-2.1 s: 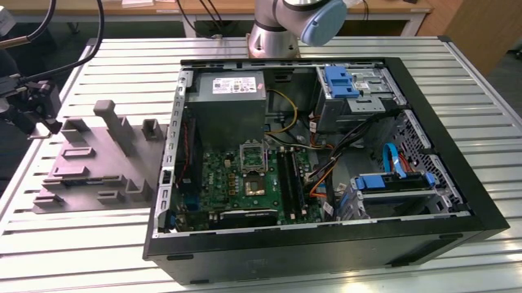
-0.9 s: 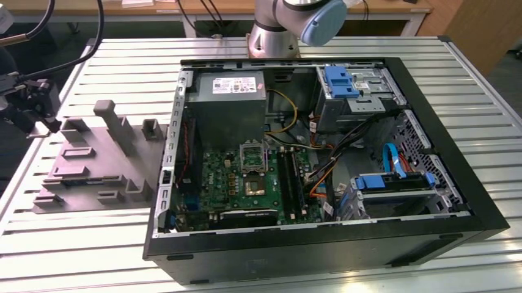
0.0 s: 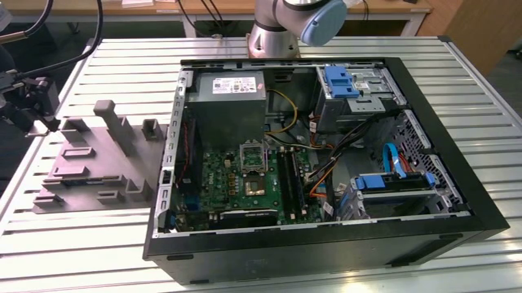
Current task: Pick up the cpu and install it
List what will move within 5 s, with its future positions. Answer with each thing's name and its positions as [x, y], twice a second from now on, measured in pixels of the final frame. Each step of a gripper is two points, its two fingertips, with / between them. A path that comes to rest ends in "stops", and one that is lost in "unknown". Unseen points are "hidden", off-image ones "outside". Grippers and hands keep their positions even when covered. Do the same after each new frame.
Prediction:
square silver CPU chip: [39, 129] [38, 129] [37, 128] [36, 127] [35, 126] [33, 125] [32, 123] [31, 122] stops
gripper: [56, 133]/[34, 134] [56, 132]/[34, 133] [55, 131]/[33, 132] [54, 130]/[31, 131] [53, 129]/[30, 130] [52, 128]/[29, 129] [50, 126]/[28, 127] stops

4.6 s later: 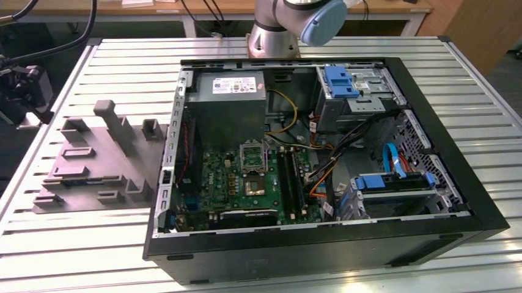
square silver CPU chip: [31, 122] [28, 119] [25, 116] [22, 113] [18, 110] stops
gripper: [49, 125]/[26, 126] [48, 123]/[25, 124] [45, 120]/[22, 121] [43, 118]/[19, 119] [39, 114]/[15, 115] [36, 111]/[12, 112] [36, 111]/[12, 112] [36, 111]/[12, 112] stops

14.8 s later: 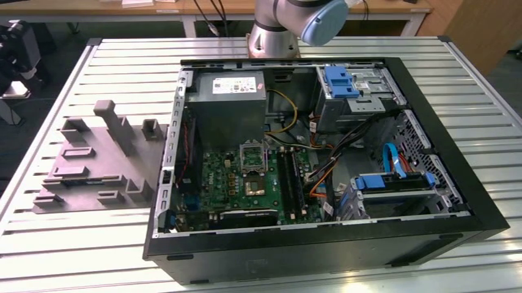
square silver CPU chip: [16, 91] [17, 91] [18, 90] [19, 90] [20, 90] [22, 90] [23, 90] [25, 90] [27, 90] stops
gripper: [37, 95]/[11, 96] [36, 94]/[10, 95] [36, 94]/[10, 95] [38, 94]/[12, 95] [41, 93]/[15, 94] [43, 93]/[17, 94] [44, 93]/[18, 94] [46, 93]/[20, 94] [48, 93]/[22, 94] stops

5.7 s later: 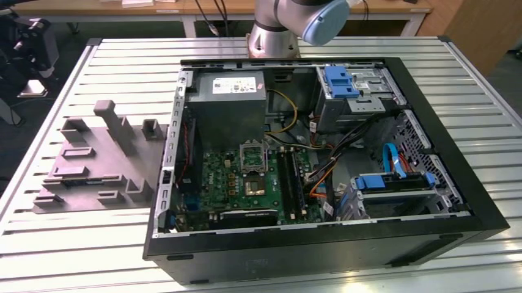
square silver CPU chip: [33, 90] [35, 90] [37, 90] [39, 90] [41, 89] [43, 89] [45, 89] [47, 89] stops
gripper: [53, 93]/[28, 94] [55, 93]/[29, 94] [57, 93]/[31, 94] [59, 93]/[33, 94] [61, 93]/[35, 94] [63, 92]/[37, 93] [65, 92]/[39, 93] [66, 92]/[41, 93] stops

